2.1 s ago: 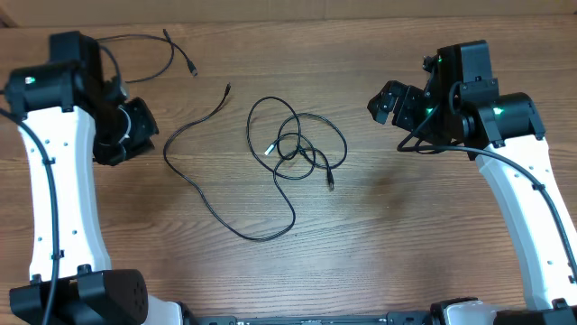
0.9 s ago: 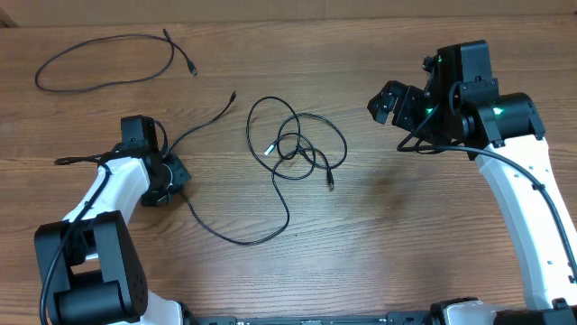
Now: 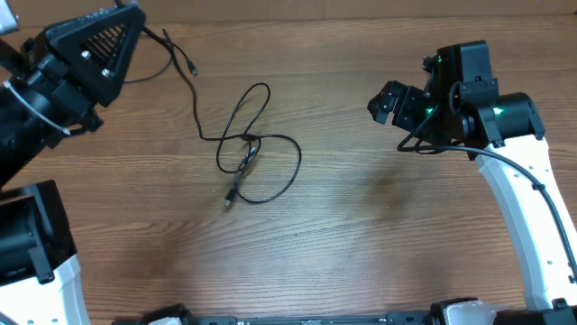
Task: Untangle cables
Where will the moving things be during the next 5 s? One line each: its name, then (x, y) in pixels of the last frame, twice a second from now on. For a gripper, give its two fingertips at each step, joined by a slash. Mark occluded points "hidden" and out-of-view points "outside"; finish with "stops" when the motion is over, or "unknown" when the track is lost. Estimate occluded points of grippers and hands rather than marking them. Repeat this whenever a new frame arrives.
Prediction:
long black cable: (195, 104) (180, 92) (151, 99) (96, 153) (86, 178) (87, 189) (88, 200) stops
black cable with silver plugs: (257, 146) (254, 162) (252, 174) (252, 174) (253, 174) (253, 174) (254, 174) (270, 160) (295, 135) (320, 110) (324, 107)
robot's left gripper: (138, 14)/(138, 14) outside outside outside (36, 145)/(37, 143) (127, 132)/(147, 107) (233, 138)/(269, 137) (314, 90)/(314, 90) (276, 110)/(299, 102) (92, 147)/(136, 108) (63, 242)/(85, 194)

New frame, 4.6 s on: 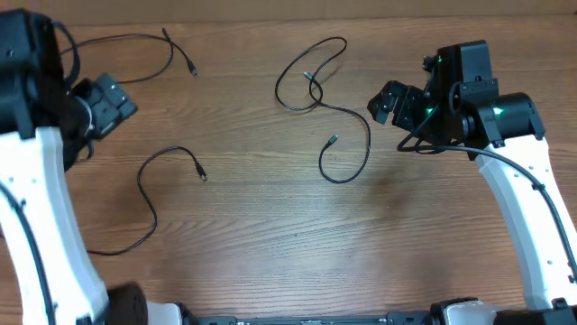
long black cable: (88, 203) (88, 203) (88, 203) (87, 204) (99, 172) (124, 131) (145, 183) (135, 208) (133, 208) (133, 208) (113, 144)
robot's left gripper: (81, 154)/(126, 114) (69, 254)/(85, 206) (85, 274)/(90, 239) (72, 256)/(72, 256) outside (97, 73)/(98, 73) (93, 159)/(94, 158) (58, 189)/(80, 166) (91, 222)/(113, 200) (92, 223)/(92, 222) (63, 95)/(63, 95)

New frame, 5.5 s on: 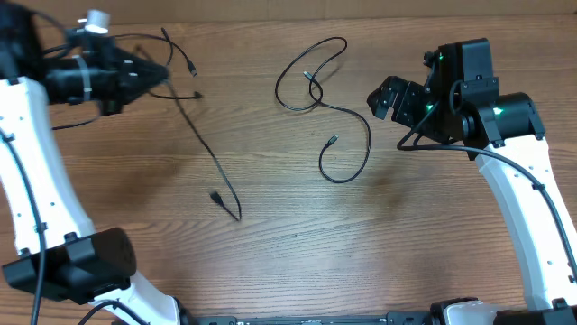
long black cable: (191, 142) (243, 158) (279, 169) (270, 164) (269, 164) (268, 162) (267, 160) (241, 146) (222, 136) (164, 134) (83, 135)
robot's left gripper: (166, 72)/(166, 72) (233, 78)/(234, 77) (269, 84)/(269, 84) (258, 101)/(265, 79) (256, 101)/(262, 83) (258, 92)/(261, 84) (261, 87)/(261, 87) (231, 78)/(231, 78) (214, 79)/(214, 79) (105, 87)/(105, 87) outside
robot's right gripper: (371, 101)/(413, 118) (281, 182)/(301, 153) (264, 147)/(265, 146) (256, 133)/(256, 133) (253, 126)/(253, 126) (253, 126)/(253, 126) (250, 125)/(250, 125) (274, 129)/(308, 129) (321, 122)/(364, 130) (335, 122)/(381, 129) (335, 122)/(381, 129)

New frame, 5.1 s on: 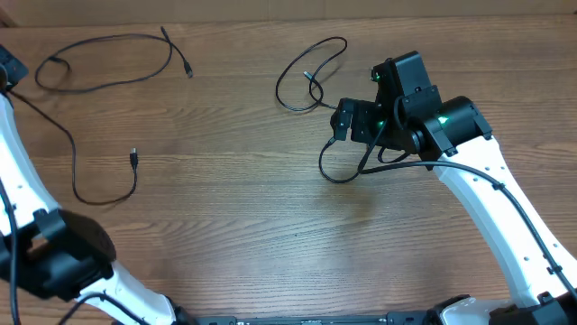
long black cable: (67, 135) (63, 164) (64, 165) (72, 171) (91, 183) (110, 194) stops
robot's left gripper: outside (2, 128)/(29, 103) (48, 128)/(82, 113) (47, 126)/(48, 126) (52, 119)/(52, 119) (27, 132)/(26, 111) (76, 144)/(91, 100) (156, 156)/(194, 126) (223, 214)/(262, 193) (217, 208)/(243, 192) (214, 199)/(226, 191)

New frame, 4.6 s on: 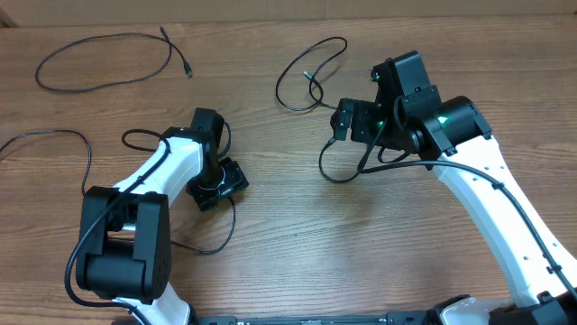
long black cable: (114, 197) (112, 198) (107, 180) (102, 165) (79, 157) (81, 157) (87, 157) (87, 157) (89, 155) (99, 143) (103, 132)
robot's left gripper: (216, 205)/(240, 190) (214, 198)/(224, 191) (203, 160)/(204, 160) (142, 106)/(142, 106) (78, 91)/(78, 91) (66, 77)/(65, 73) (67, 141)/(66, 96) (44, 208)/(64, 168) (66, 221)/(86, 186) (98, 183)/(98, 182) (87, 156)/(90, 138)

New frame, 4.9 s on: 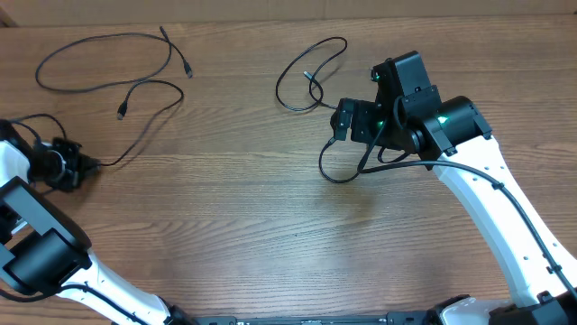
black cable with silver plugs: (324, 107) (324, 107) (324, 107) (323, 107) (323, 108) (323, 108) (307, 121) (284, 142) (276, 149) stops
robot's left gripper: (101, 164)/(101, 163) (153, 117)/(176, 88) (221, 129)/(262, 122) (185, 157)/(224, 139) (204, 163)/(246, 149) (207, 163)/(248, 150) (274, 147)/(298, 119) (290, 140)/(302, 106) (275, 130)/(284, 108) (275, 127)/(282, 111) (276, 123)/(280, 115)
robot's right gripper: (335, 122)/(381, 129) (335, 122)/(381, 129) (351, 103)/(398, 110) (366, 121)/(403, 131) (356, 136)/(380, 142) (361, 151)/(361, 151) (315, 148)/(315, 148) (281, 138)/(281, 138) (279, 134)/(279, 134) (278, 124)/(278, 124) (277, 123)/(277, 123)

